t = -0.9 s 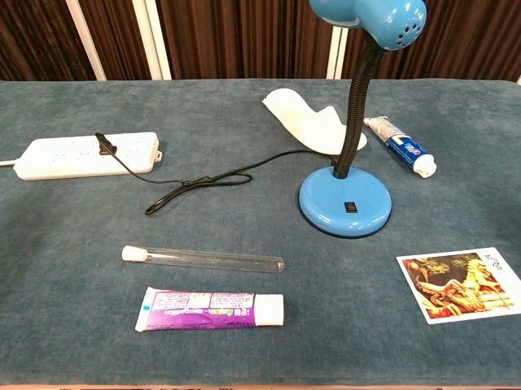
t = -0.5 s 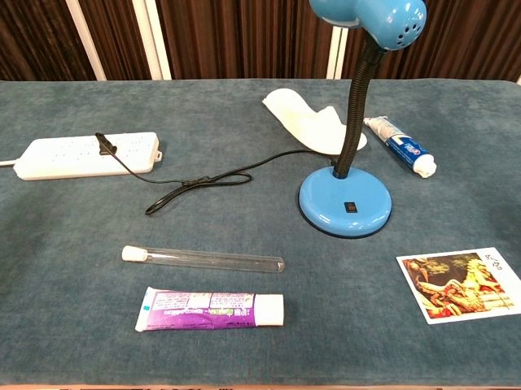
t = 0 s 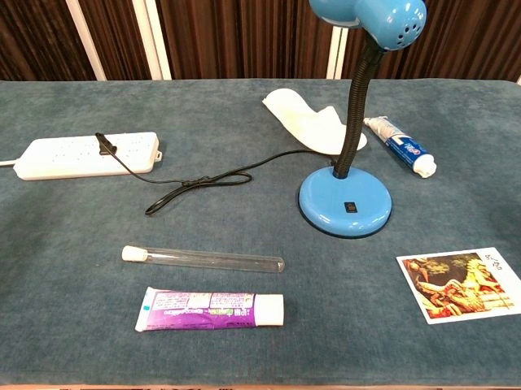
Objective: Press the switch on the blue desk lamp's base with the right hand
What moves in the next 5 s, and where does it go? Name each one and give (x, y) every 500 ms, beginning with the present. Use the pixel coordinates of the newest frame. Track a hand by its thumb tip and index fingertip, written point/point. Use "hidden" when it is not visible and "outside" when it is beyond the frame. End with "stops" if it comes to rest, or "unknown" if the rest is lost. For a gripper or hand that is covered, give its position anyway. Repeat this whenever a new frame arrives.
right robot hand: outside outside outside (417, 264)/(370, 172) (399, 275)/(355, 190) (396, 281)/(353, 197) (391, 287)/(346, 205) (392, 289)/(348, 208) (395, 262)/(357, 177) (515, 210)/(475, 105) outside

